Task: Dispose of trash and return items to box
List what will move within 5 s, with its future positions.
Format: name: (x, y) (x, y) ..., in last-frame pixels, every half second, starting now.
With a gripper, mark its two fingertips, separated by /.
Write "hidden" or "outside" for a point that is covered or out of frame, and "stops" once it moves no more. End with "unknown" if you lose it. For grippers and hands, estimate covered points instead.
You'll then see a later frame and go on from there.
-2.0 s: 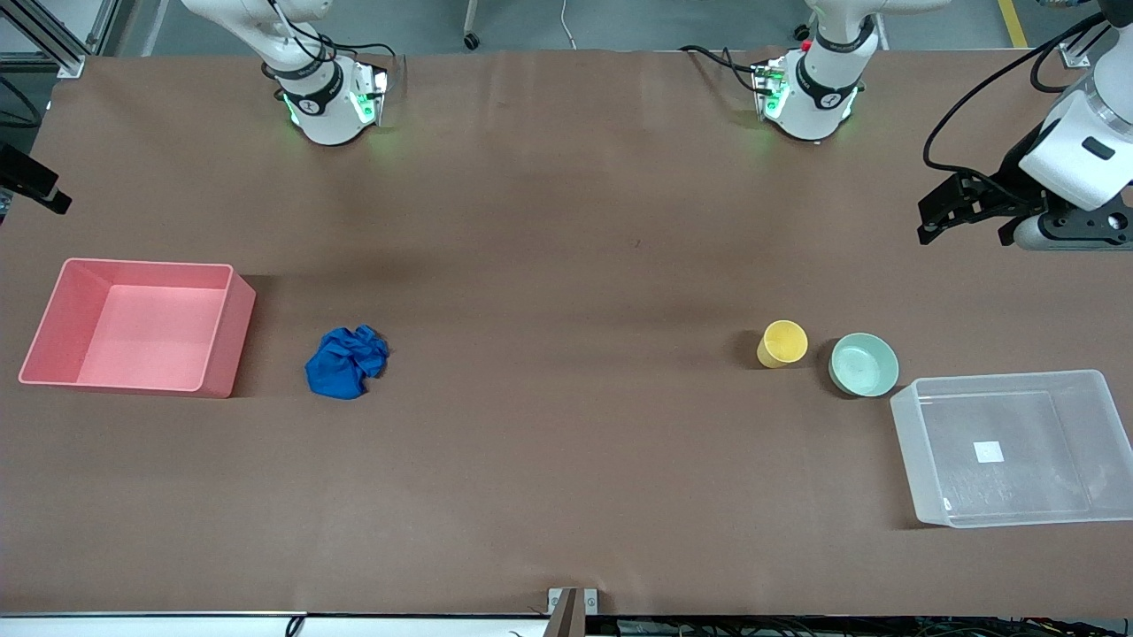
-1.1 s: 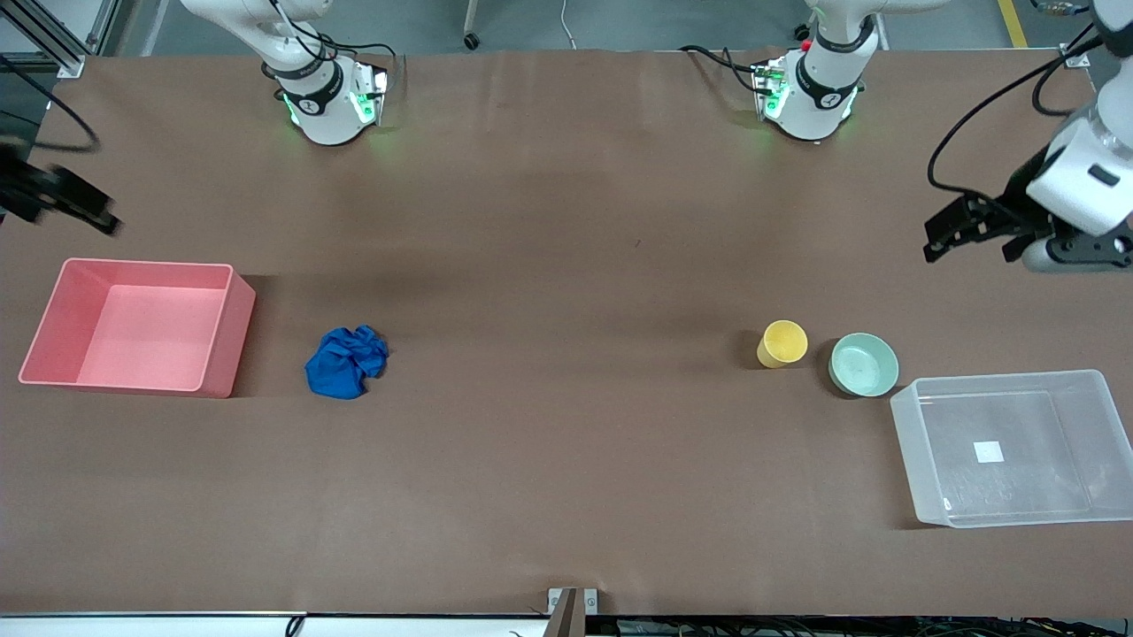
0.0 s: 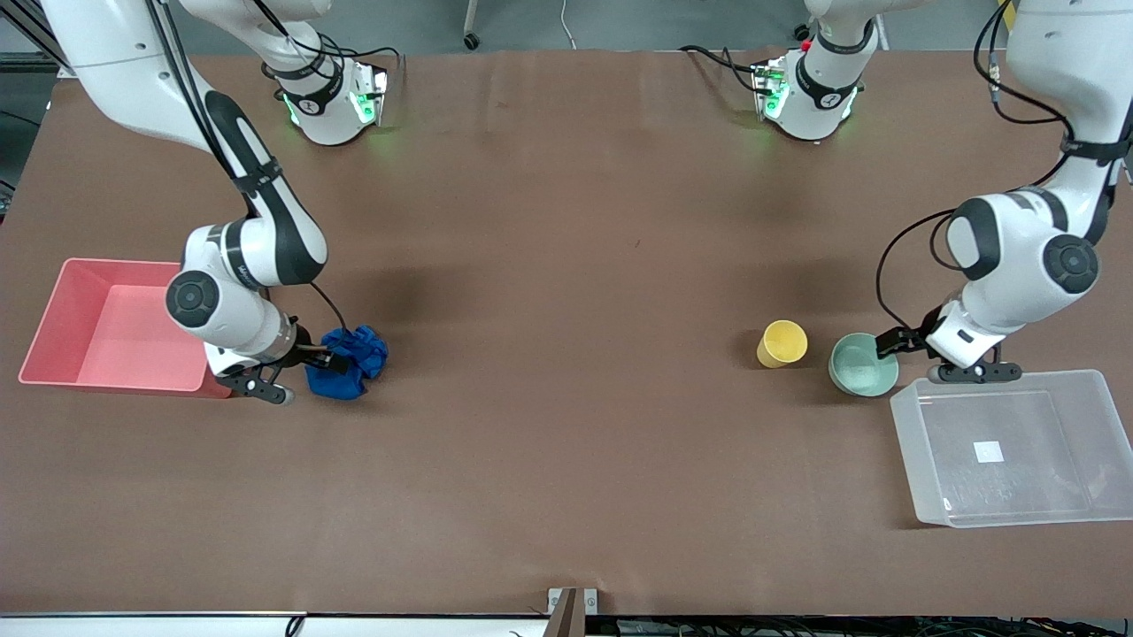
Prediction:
crumpled blue cloth: (347, 361) (347, 361) (287, 348) (226, 336) (171, 329) (126, 334) (146, 340) (159, 343) stops
pale green bowl: (864, 364) (864, 364) (895, 380) (926, 395) (956, 414) (984, 439) (972, 445) stops
robot's left gripper: (882, 355)/(928, 354) (867, 365)/(903, 365) (881, 369)/(884, 369) (937, 373)/(938, 373) (995, 427)/(997, 427) (1016, 443)/(1018, 444) (991, 453)/(1006, 453) (1021, 448)/(1079, 452) (923, 373)/(981, 379) (813, 329)/(861, 336) (792, 340)/(832, 346)
robot's right gripper: (301, 355)/(342, 369) (318, 359)/(349, 371) (336, 362)/(339, 363) (290, 352)/(293, 353) (110, 321)/(114, 321) (98, 335)/(102, 335) (117, 338)/(145, 335) (70, 332)/(129, 328) (55, 262)/(121, 267) outside/(23, 202) outside/(48, 213)

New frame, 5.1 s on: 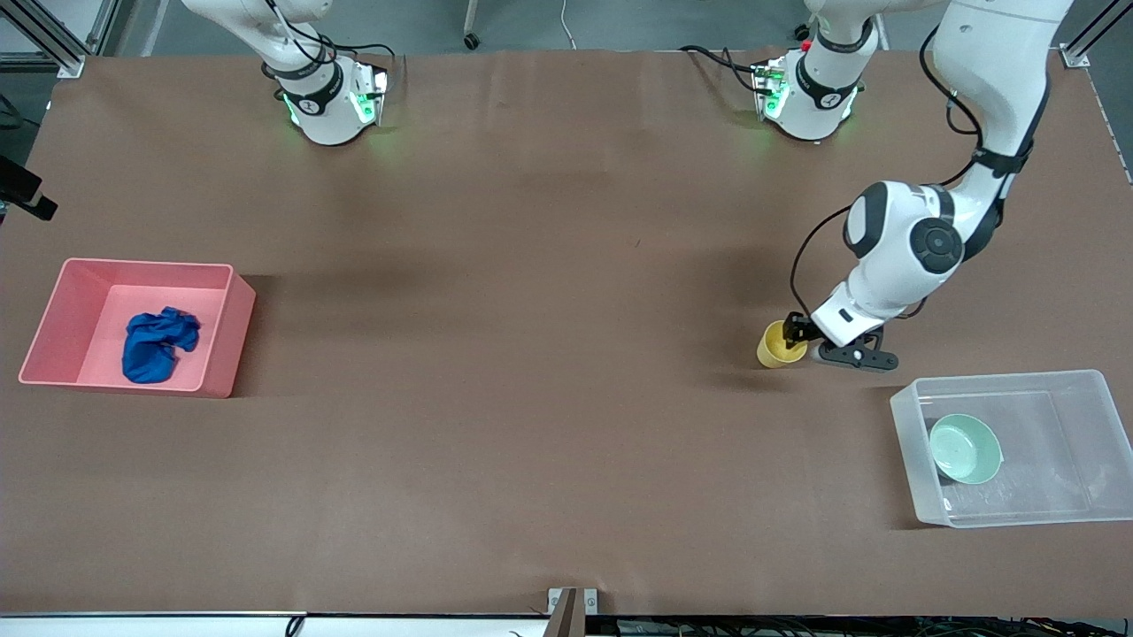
yellow cup: (782, 343) (784, 349) (802, 358) (898, 388) (997, 430) (989, 441) (970, 449) stops
robot's left gripper: (789, 344)/(823, 349) (789, 352)/(792, 353) (805, 365)/(807, 365) (920, 399)/(922, 400) (1017, 442)/(1019, 442) (1005, 450)/(1007, 450) (984, 452)/(999, 454) (1003, 457)/(1059, 466) (976, 426)/(1039, 440) (914, 363)/(982, 376) (927, 286)/(1001, 298)

